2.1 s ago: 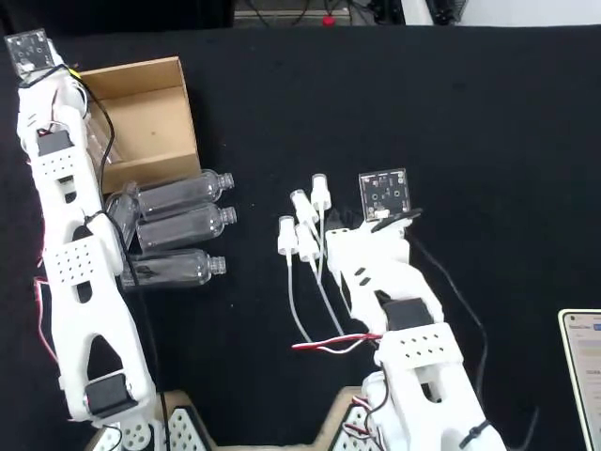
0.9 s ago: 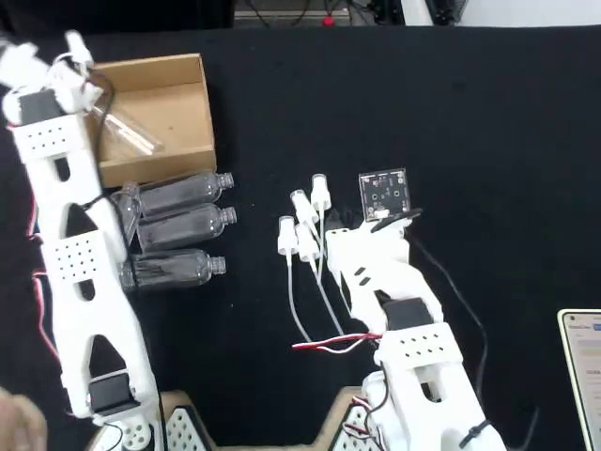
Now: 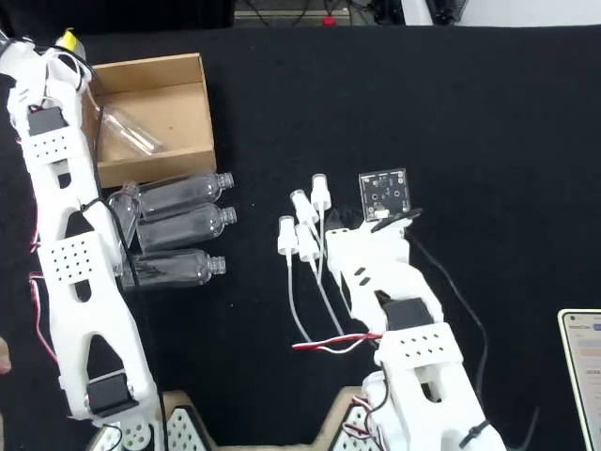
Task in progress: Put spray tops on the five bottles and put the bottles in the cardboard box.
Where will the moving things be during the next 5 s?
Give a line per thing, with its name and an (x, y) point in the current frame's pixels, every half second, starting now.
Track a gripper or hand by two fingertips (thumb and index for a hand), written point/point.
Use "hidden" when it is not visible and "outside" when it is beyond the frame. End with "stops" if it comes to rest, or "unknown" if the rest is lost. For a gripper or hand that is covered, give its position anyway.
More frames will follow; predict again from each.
clear plastic bottle: (126, 130) (126, 130) (126, 130) (126, 130) (126, 130) (126, 130) (136, 136) (161, 142) (166, 144) stops
white spray top: (80, 71) (78, 70) (78, 70) (78, 69) (76, 66) (79, 68) (81, 68) (78, 82) (49, 111) (37, 118) (35, 118)
left gripper: (62, 68)/(80, 45) (68, 66)/(83, 54) (78, 68)/(94, 57) (77, 71)/(92, 63) (77, 76)/(91, 67) (91, 82)/(116, 58) (107, 101)/(126, 87) (148, 120)/(164, 111) (146, 109)/(164, 97) (63, 111)/(87, 92) (24, 146)/(47, 133)
hand on the left: (0, 346)/(6, 368) (6, 319)/(24, 359) (20, 317)/(43, 351) (13, 316)/(42, 354) (11, 328)/(40, 377) (49, 350)/(71, 404) (63, 392)/(83, 438) (152, 412)/(137, 431) (66, 414)/(77, 440) outside outside

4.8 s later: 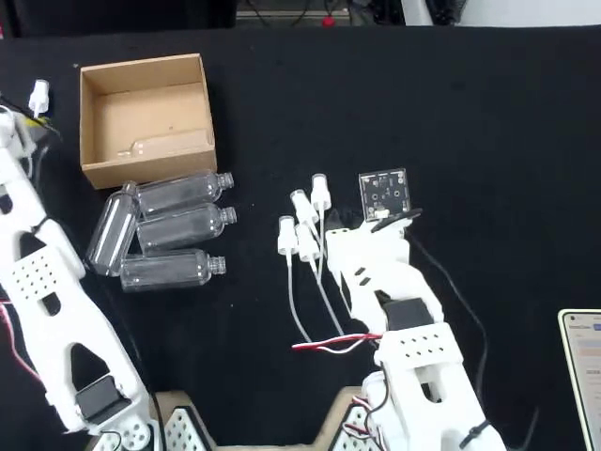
white spray top: (36, 118) (34, 117) (30, 119) hidden hidden hidden hidden hidden hidden (61, 281) (61, 281)
left gripper: (21, 143)/(45, 130) (28, 150)/(51, 139) (38, 155)/(54, 148) outside outside outside outside (14, 256)/(43, 237) (19, 262)/(47, 238) (23, 268)/(51, 239) (30, 271)/(52, 254)

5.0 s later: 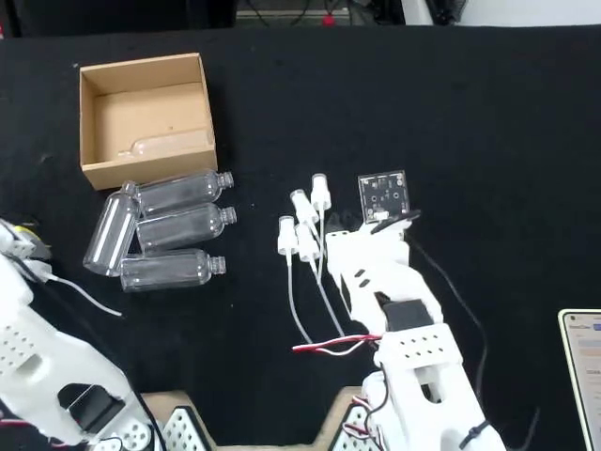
white spray top: (61, 281) (49, 282) (137, 276) (226, 269) (315, 263) (327, 276) (340, 288) (345, 293) stops
left gripper: (30, 271)/(52, 254) (28, 252)/(43, 242) (132, 249)/(149, 243) (236, 246)/(255, 244) (340, 242)/(361, 244) (249, 188)/(274, 182) (158, 133)/(187, 120) (135, 113)/(163, 95) (146, 118)/(171, 100) (138, 127)/(159, 109) (139, 135)/(164, 120)
right gripper: (334, 216)/(349, 214) (334, 216)/(349, 214) (390, 229)/(405, 230) (446, 242)/(461, 246) (502, 256)/(516, 261) (475, 252)/(489, 256) (447, 248)/(462, 251) (435, 247)/(450, 250) stops
hand on the left: outside outside outside outside outside outside outside outside (38, 449)/(39, 427) (65, 445)/(41, 435) (76, 441)/(48, 432)

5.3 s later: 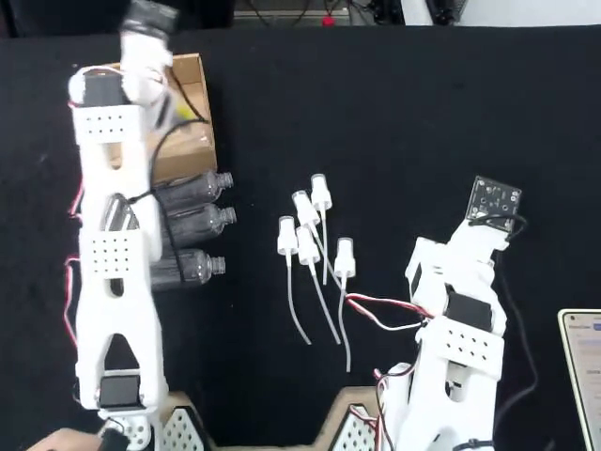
clear plastic bottle: (165, 142) (159, 142) (149, 137) (143, 133) hidden (145, 143) (145, 146) (140, 136) (121, 95) (72, 123) (16, 169)
left gripper: (150, 141)/(184, 127) (151, 152)/(186, 152) (147, 150)/(173, 151) (140, 139)/(159, 138) (130, 132)/(153, 140) (128, 138)/(157, 157) (132, 142)/(156, 163) (130, 135)/(151, 155) (116, 107)/(138, 121) (63, 136)/(87, 148) (2, 179)/(27, 190)
hand on the left: (99, 445)/(70, 438) (117, 446)/(92, 433) (109, 448)/(92, 431) (87, 448)/(68, 427) (74, 446)/(51, 425) (90, 447)/(76, 428) (106, 445)/(90, 418) (89, 445)/(75, 419) outside outside outside

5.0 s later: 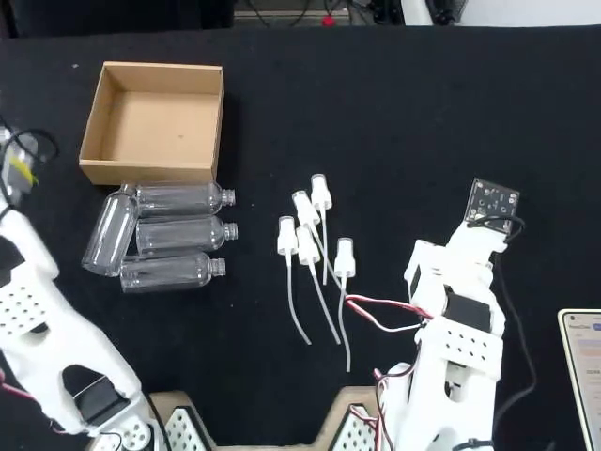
clear plastic bottle: (16, 169) (26, 250) (20, 270) (18, 281) (19, 284) (18, 282) (14, 279) (2, 275) (0, 257) (0, 241) (0, 223)
left gripper: (2, 179)/(27, 190) (11, 256)/(41, 262) (6, 274)/(40, 279) (3, 282)/(38, 286) (1, 283)/(31, 281) (14, 300)/(42, 295) (27, 322)/(54, 315) (0, 310)/(13, 301) (0, 319)/(5, 305) outside outside

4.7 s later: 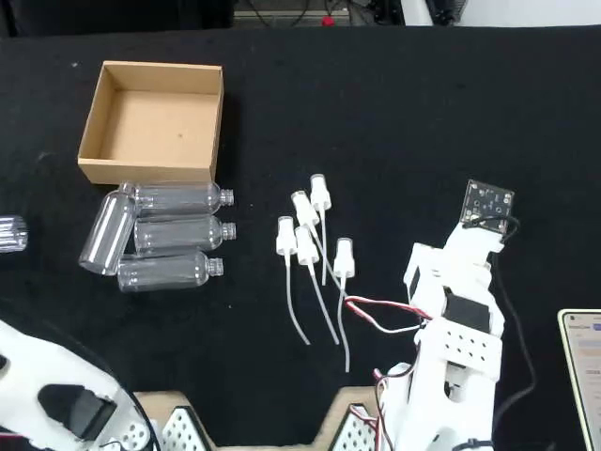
clear plastic bottle: (0, 235) (0, 215) (39, 176) (28, 179) (31, 180) (32, 182) (30, 195) (7, 250) (16, 292) (35, 310) (37, 318)
left gripper: outside outside outside (11, 155)/(42, 130) (4, 164)/(32, 139) (15, 186)/(46, 162) (19, 197)/(50, 188) (3, 252)/(29, 244) (9, 295)/(43, 287) (25, 309)/(61, 299) (26, 314)/(64, 306)

